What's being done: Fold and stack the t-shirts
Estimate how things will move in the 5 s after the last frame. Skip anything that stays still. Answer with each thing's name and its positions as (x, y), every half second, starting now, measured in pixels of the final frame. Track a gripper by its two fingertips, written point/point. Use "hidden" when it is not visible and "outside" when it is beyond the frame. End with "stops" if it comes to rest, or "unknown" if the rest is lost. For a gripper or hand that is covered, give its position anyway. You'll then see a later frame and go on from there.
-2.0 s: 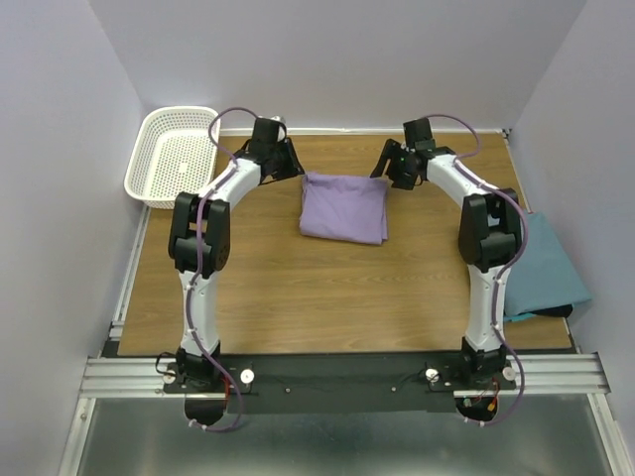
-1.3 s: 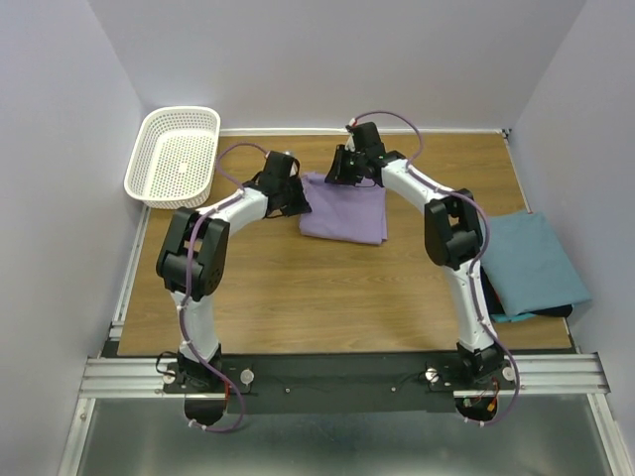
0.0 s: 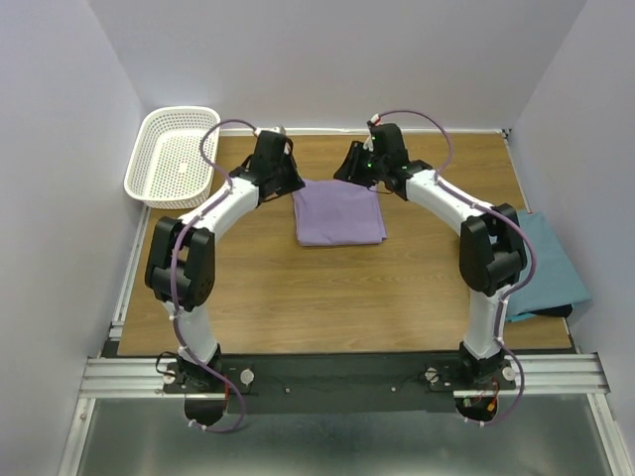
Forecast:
purple t-shirt: (338, 213) (340, 215) (341, 216) (345, 219) (350, 225) (350, 227) (346, 232) (343, 236) stops
robot's left gripper: (304, 184)/(304, 184) (303, 185)/(303, 185) (296, 186)/(296, 186) (299, 192)/(299, 192) (299, 185)/(299, 185) (313, 191)/(313, 191) (312, 199)/(312, 199) (315, 173)/(315, 173) (318, 187)/(318, 187) (314, 252)/(314, 252) (310, 248)/(310, 248)
robot's right gripper: (334, 177)/(344, 179) (321, 208)/(331, 210) (326, 226)/(336, 227) (334, 237)/(346, 237) (331, 236)/(343, 236) (312, 250)/(320, 249) (301, 263)/(312, 261) (302, 251)/(324, 248) (366, 197)/(387, 202) (365, 210)/(384, 214) (363, 227)/(381, 230)

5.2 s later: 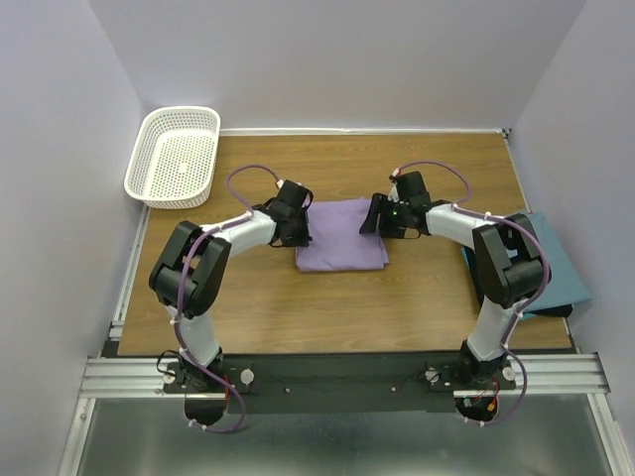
purple t-shirt: (340, 235) (336, 234) (341, 231) (364, 227) (399, 211) (430, 197) (458, 189) (490, 183) (515, 177) (519, 220) (512, 256)
robot's left gripper: (307, 243)/(307, 243) (304, 238)/(304, 238) (302, 208)/(302, 208) (300, 201)/(300, 201) (300, 202)/(300, 202) (302, 198)/(302, 198) (304, 199)/(304, 199) (305, 199)/(305, 199) (305, 199)/(305, 199) (308, 200)/(308, 200) (322, 208)/(322, 208)
robot's right gripper: (360, 231)/(378, 235) (359, 238)/(362, 239) (370, 236)/(370, 236) (394, 235)/(394, 235) (420, 216)/(420, 216) (458, 192)/(458, 192) (480, 177)/(480, 177) (498, 169)/(498, 169) (527, 158)/(527, 158) (530, 208)/(530, 208) (513, 238)/(540, 270)

